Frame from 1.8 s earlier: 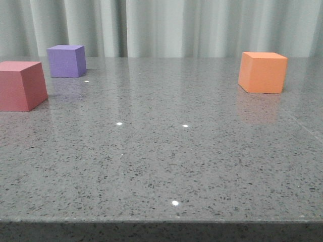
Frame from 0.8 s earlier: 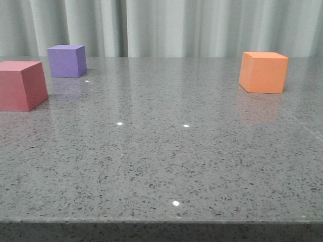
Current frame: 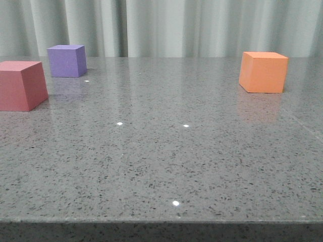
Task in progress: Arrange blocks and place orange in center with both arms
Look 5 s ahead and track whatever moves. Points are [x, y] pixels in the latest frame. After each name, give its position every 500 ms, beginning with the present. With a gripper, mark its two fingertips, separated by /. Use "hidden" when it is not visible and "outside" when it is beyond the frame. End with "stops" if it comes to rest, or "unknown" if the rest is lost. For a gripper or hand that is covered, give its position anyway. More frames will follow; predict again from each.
orange cube: [264, 72] [264, 72] [264, 72] [264, 72] [265, 72] [266, 71] [243, 47] [174, 40] [143, 60] [138, 66] [137, 68]
right gripper: outside outside outside [259, 21]/[308, 26] [254, 47]/[298, 50] [250, 67]/[291, 65] [226, 41]/[267, 37] [155, 36]/[193, 33] [125, 54]/[161, 57] outside outside

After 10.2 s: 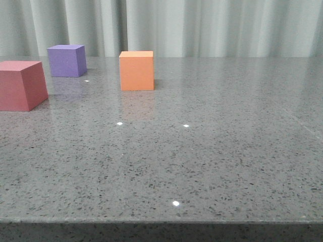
orange cube: [136, 71] [136, 71] [136, 71] [136, 71] [136, 71] [112, 51] [82, 26] [51, 1] [42, 34] [43, 55] [50, 70]
left gripper: outside outside outside [109, 27]/[161, 26] [113, 52]/[162, 53] outside outside outside [15, 41]/[59, 49] [20, 50]/[63, 58] [29, 64]/[71, 73]

